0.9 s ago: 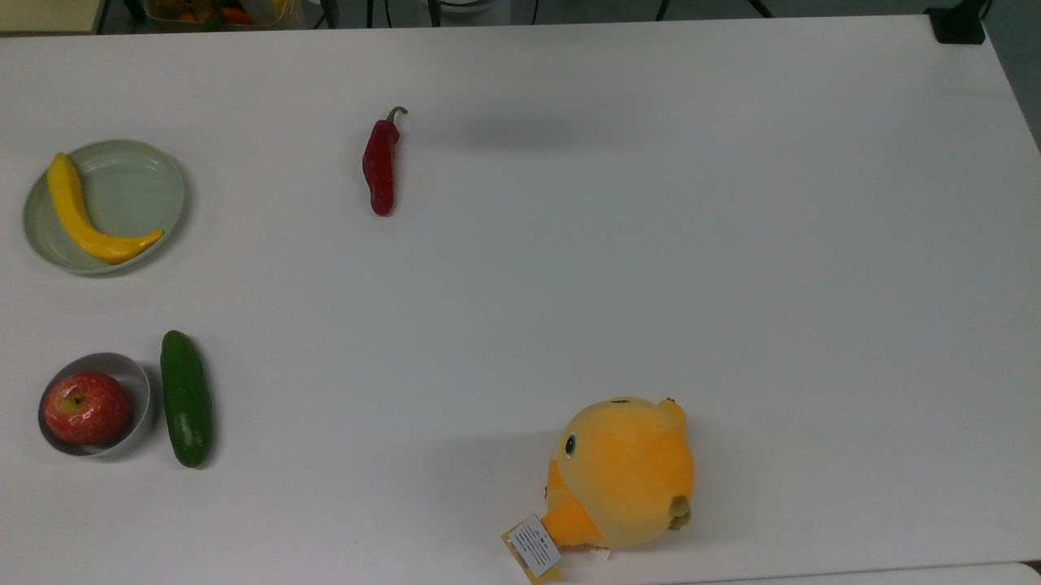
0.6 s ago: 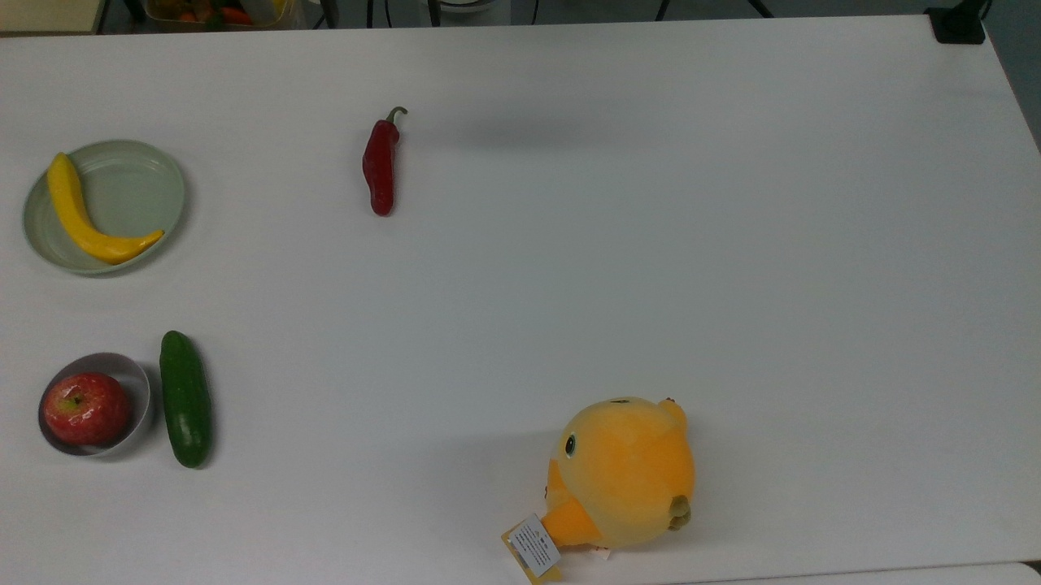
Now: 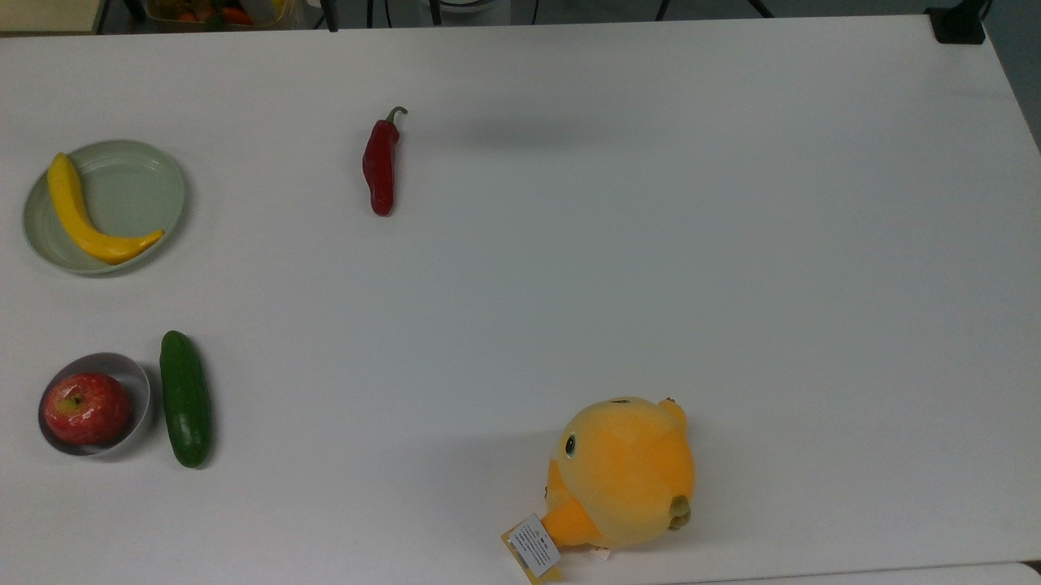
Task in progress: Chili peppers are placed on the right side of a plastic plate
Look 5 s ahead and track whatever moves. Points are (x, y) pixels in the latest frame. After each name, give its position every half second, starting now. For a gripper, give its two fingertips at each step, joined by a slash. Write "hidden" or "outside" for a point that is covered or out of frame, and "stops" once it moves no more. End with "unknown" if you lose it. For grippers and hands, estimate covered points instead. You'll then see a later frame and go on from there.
red chili pepper: (381, 164) (381, 164) (381, 164) (381, 164) (381, 164) (381, 164) (378, 164) (374, 164) (372, 162) (347, 140) (265, 96)
gripper: (338, 24)/(431, 18) (345, 62)/(430, 49) (359, 97)/(434, 84) (365, 103)/(434, 90) (348, 120)/(413, 109) (330, 152)/(395, 146) (336, 155)/(396, 150) (356, 156)/(381, 154) (355, 155)/(380, 153) (331, 129)/(359, 128) (266, 76)/(296, 76)

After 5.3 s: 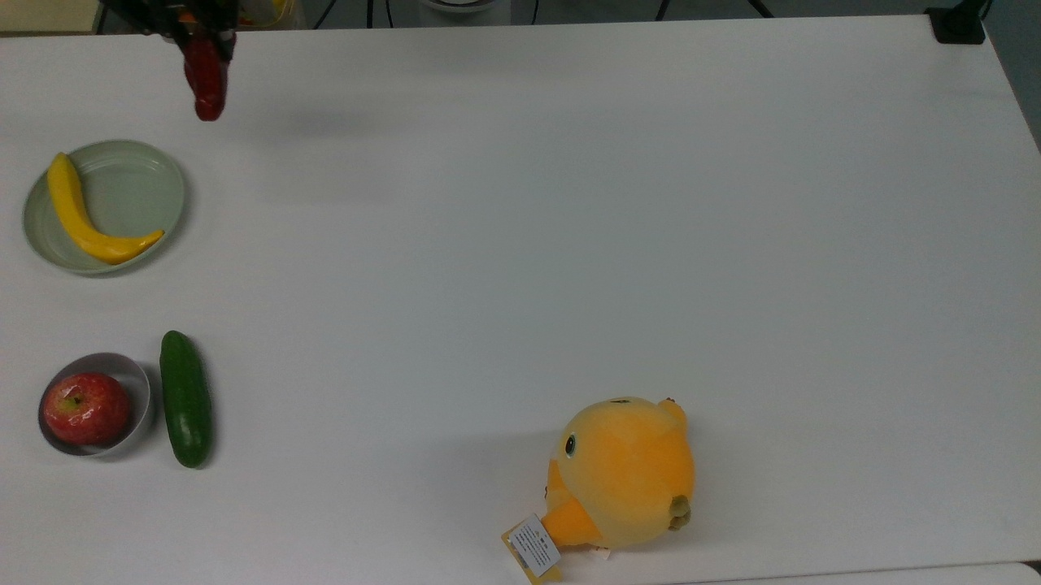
red chili pepper: (205, 67) (91, 101) (22, 153) (0, 195) (0, 218) (0, 226) stops
gripper: (194, 56)/(226, 54) (76, 91)/(109, 90) outside/(24, 143) outside/(4, 188) outside outside/(11, 206) outside outside/(5, 112) outside outside outside

